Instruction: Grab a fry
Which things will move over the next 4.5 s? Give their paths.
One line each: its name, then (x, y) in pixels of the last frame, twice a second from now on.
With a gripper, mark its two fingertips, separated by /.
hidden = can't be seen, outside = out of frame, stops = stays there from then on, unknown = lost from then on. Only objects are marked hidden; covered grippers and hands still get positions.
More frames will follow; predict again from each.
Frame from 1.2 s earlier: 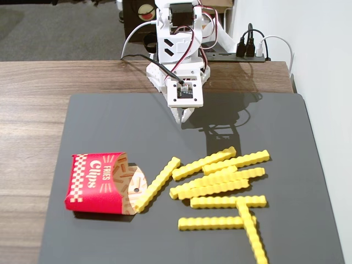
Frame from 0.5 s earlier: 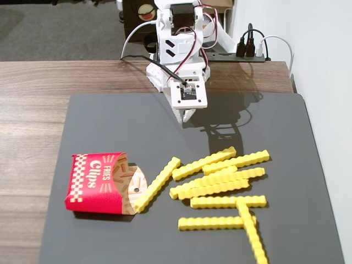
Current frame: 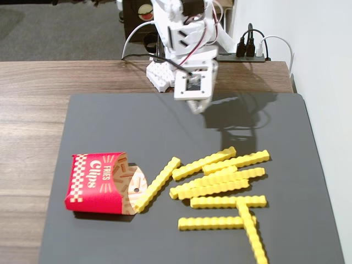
yellow crinkle fry: (237, 162) (237, 162) (237, 162) (237, 162) (237, 162) (235, 161) (233, 157) (213, 144) (187, 129) (162, 115)
gripper: (198, 112)/(199, 112) (226, 113)/(227, 113) (248, 130)/(264, 137) (254, 149)/(268, 159) (256, 154)/(269, 163) (257, 153)/(260, 156) (252, 147)/(255, 149) (224, 129)/(228, 131) (188, 113)/(193, 113) (163, 99)/(168, 99)

